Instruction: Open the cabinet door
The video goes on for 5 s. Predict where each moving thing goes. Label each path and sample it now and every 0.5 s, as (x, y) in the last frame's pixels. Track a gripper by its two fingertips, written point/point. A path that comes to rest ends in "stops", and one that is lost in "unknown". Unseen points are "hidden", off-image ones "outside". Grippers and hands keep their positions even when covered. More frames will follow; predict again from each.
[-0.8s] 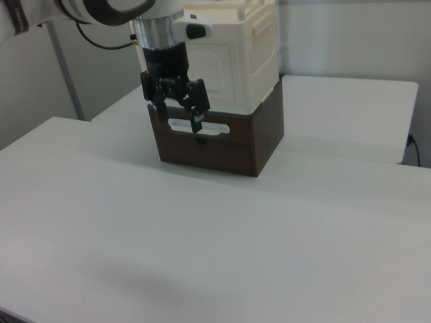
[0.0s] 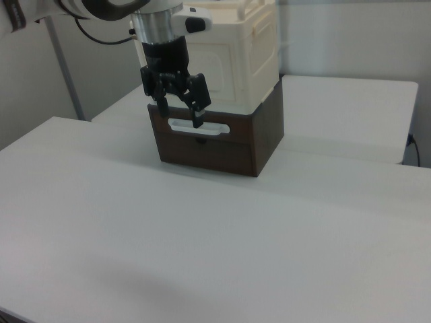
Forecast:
gripper: (198, 125)/(168, 116) (198, 124)/(168, 115) (193, 125)/(162, 116) (185, 125)/(154, 115) (181, 104)/(150, 95) (179, 76)/(149, 68) (165, 75)/(138, 70) (165, 78)/(142, 73) (162, 76)/(147, 72) (156, 76)/(153, 75) (154, 78)/(151, 77)

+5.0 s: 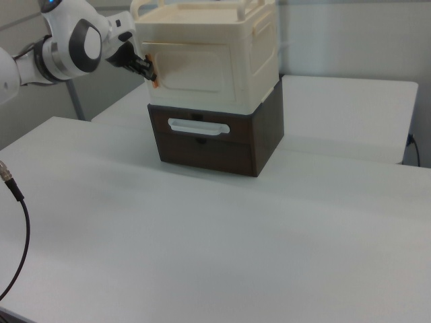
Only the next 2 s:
cream cabinet door with orange handle: (189, 73) (187, 78) (189, 84) (191, 88) (192, 88)
gripper: (155, 78)/(151, 77) (143, 94)/(139, 94) (165, 126)/(143, 123) (179, 134)/(149, 129) (187, 132)/(156, 125)

